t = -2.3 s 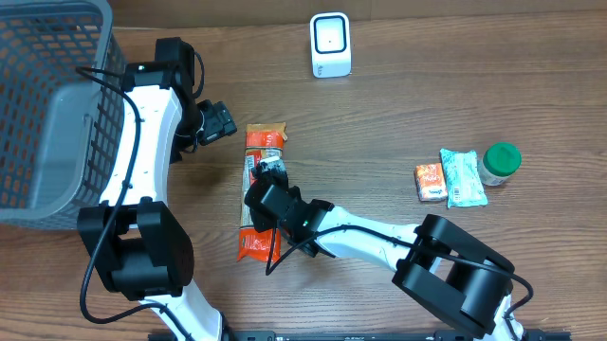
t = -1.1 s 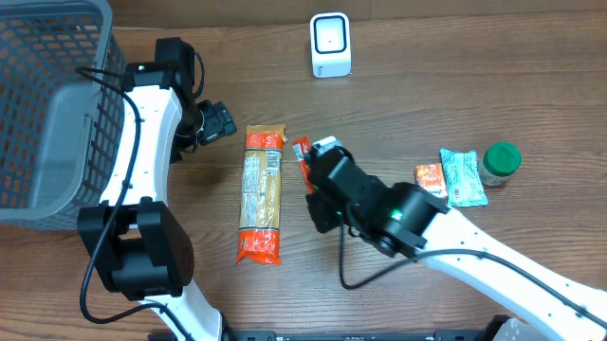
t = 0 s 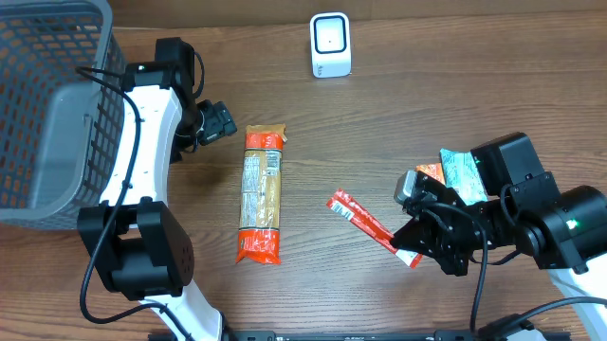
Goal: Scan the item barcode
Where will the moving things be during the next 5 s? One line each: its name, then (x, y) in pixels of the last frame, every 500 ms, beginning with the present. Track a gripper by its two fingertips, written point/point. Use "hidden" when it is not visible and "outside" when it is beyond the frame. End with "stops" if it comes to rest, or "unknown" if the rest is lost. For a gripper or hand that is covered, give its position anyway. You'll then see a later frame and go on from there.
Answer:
red stick sachet: (374, 228) (376, 217) (386, 173) (395, 116) (379, 47) (352, 38) (344, 34) (351, 41) (349, 38) (353, 41) hidden
robot's right gripper: (394, 242)/(394, 242) (393, 242)/(393, 242) (391, 194)/(392, 194) (407, 129)/(407, 129) (399, 58)/(399, 58) (376, 50)/(376, 50) (361, 45)/(361, 45) (362, 50)/(362, 50) (361, 46)/(361, 46) (365, 51)/(365, 51) (403, 68)/(403, 68)

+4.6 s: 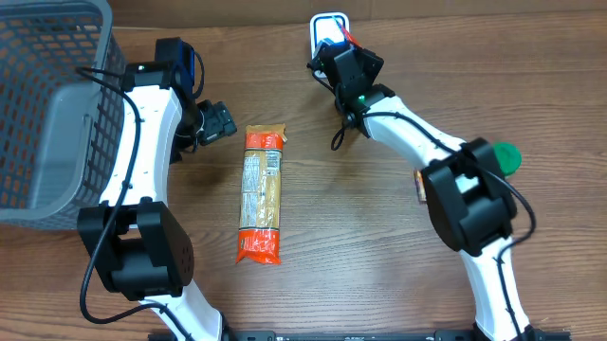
red stick sachet: (354, 43) hidden hidden (410, 184) stops
robot's right gripper: (366, 57)/(366, 57) (413, 98)/(413, 98) (415, 169)/(415, 169) (412, 190)/(415, 189) (385, 185)/(399, 183) (286, 183)/(313, 179) (251, 199)/(294, 192) (242, 178)/(284, 172) (256, 187)/(280, 184) (262, 186)/(283, 184) (263, 188)/(286, 186)

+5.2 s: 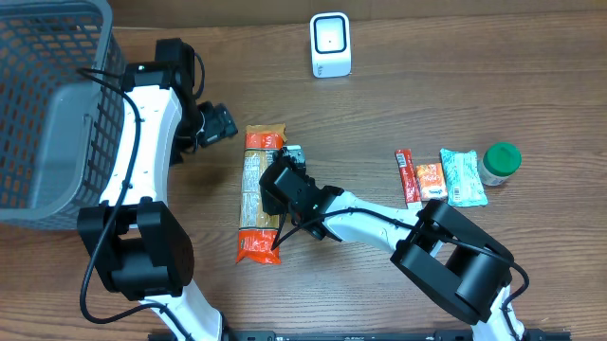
spaghetti pack with orange ends: (262, 193) (262, 193) (272, 192) (283, 190) (288, 189) (286, 190) (283, 191) (282, 191) (294, 190) (300, 190) (301, 189)
robot's left gripper: (185, 158)/(226, 136) (210, 161)/(210, 161) (242, 194)/(242, 194) (260, 193)/(263, 193) (258, 190)/(263, 188) (235, 181)/(241, 179) (230, 180)/(244, 174) (251, 186)/(251, 186) (278, 215)/(278, 215) (271, 194)/(271, 194) (233, 171)/(241, 168)
robot's right gripper: (264, 189)/(287, 186) (264, 192)/(290, 188) (273, 189)/(298, 187) (283, 181)/(308, 181) (287, 186)/(312, 187) (281, 195)/(305, 191) (266, 211)/(296, 197) (273, 202)/(308, 188) (282, 206)/(321, 193) (295, 194)/(321, 182) (280, 196)/(304, 183)

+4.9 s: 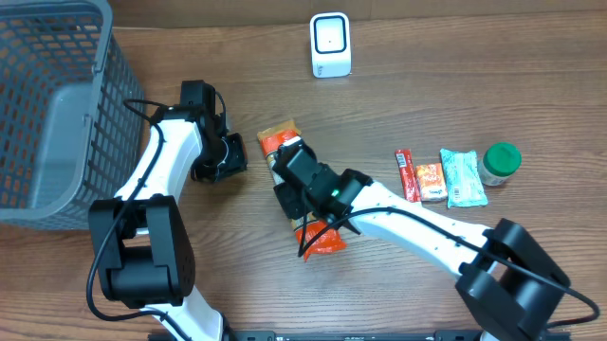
spaghetti pack with orange ends: (301, 189) (301, 189) (301, 189) (301, 189) (301, 189) (301, 189) (301, 189) (301, 189) (301, 189) (304, 188) (314, 187)
robot's left gripper: (234, 172)/(242, 169) (223, 163)/(246, 155) (214, 163)/(253, 149) (197, 157)/(238, 144) (192, 157)/(233, 144) stops
robot's right gripper: (282, 195)/(306, 182) (282, 200)/(305, 187) (286, 205)/(308, 192) (285, 212)/(307, 197) (286, 209)/(310, 194) (287, 208)/(312, 192) (286, 208)/(311, 192) (285, 208)/(310, 192) (287, 209)/(311, 194) (302, 219)/(325, 203) (330, 223)/(355, 207)

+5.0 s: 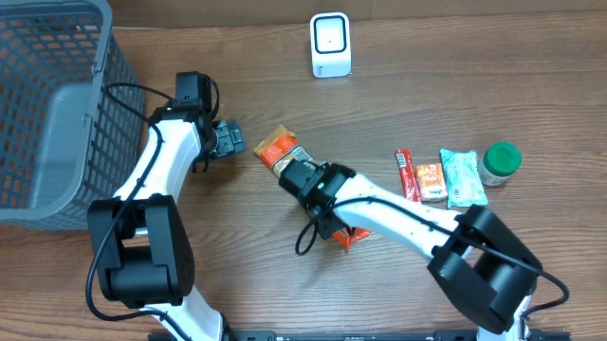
spaghetti pack with orange ends: (314, 187) (316, 187) (316, 187) (325, 192) stops
robot's right gripper: (330, 223)/(355, 207) (323, 201)/(351, 184) (338, 211)/(352, 203) (351, 219)/(363, 213) (325, 216)/(345, 205) (314, 215)/(338, 197) (319, 223)/(342, 205) (321, 225)/(342, 205) (324, 219)/(342, 204) (325, 220)/(346, 201) (322, 218)/(344, 199)

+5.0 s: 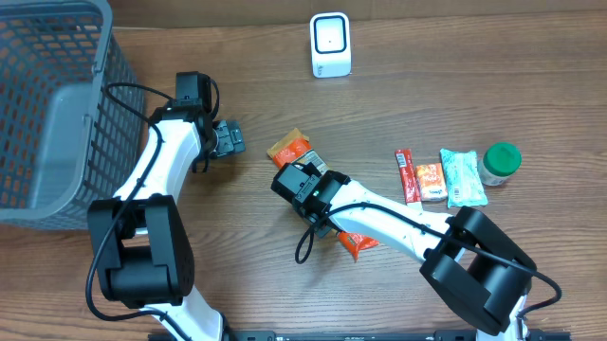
spaghetti pack with orange ends: (326, 193) (326, 193) (327, 194) (329, 196) (330, 197) (331, 195) (311, 175) (284, 101) (303, 45) (331, 35) (328, 45)
robot's right gripper: (322, 218)/(344, 199) (324, 219)/(344, 202) (323, 220)/(346, 201) (332, 216)/(343, 206) (334, 216)/(341, 211) (341, 205)/(342, 204) (326, 189)/(327, 188) (298, 114)/(299, 114) (307, 50)/(307, 50) (342, 47)/(342, 48) (336, 52)/(336, 53)

